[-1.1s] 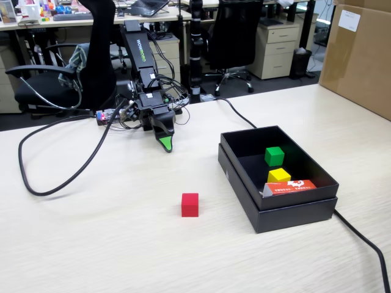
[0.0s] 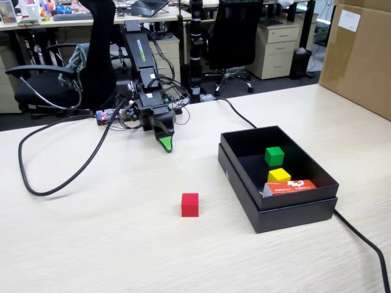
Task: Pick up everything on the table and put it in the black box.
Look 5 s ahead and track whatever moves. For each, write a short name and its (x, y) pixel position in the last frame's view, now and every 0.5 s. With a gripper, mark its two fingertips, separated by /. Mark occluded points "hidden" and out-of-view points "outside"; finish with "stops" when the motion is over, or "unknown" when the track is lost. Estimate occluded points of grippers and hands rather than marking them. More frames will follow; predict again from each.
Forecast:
red cube: (190, 205) (190, 205) (190, 205) (190, 205) (190, 205) (190, 205) (190, 205) (190, 204) (199, 183) (240, 121) (256, 152)
black robot gripper: (169, 151)/(170, 134) (169, 151)/(170, 134) (169, 151)/(170, 134) (168, 151)/(170, 136) (169, 152)/(171, 144) (183, 164)/(186, 162) (193, 181)/(195, 188) (190, 199)/(192, 213) (198, 184)/(201, 194) (234, 123)/(248, 130) (250, 147)/(267, 156)

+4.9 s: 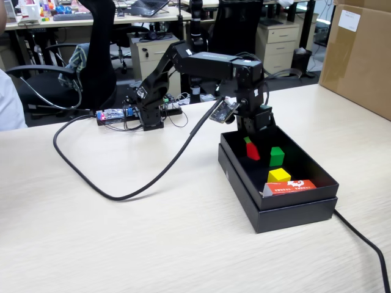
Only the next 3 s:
red cube: (256, 150) (255, 159) (255, 163) stops
black robot gripper: (250, 149)/(267, 159) (246, 142)/(270, 143) (213, 112)/(226, 99) (165, 136)/(166, 120) (160, 149)/(164, 135) (160, 151)/(164, 135) (160, 153)/(165, 134)

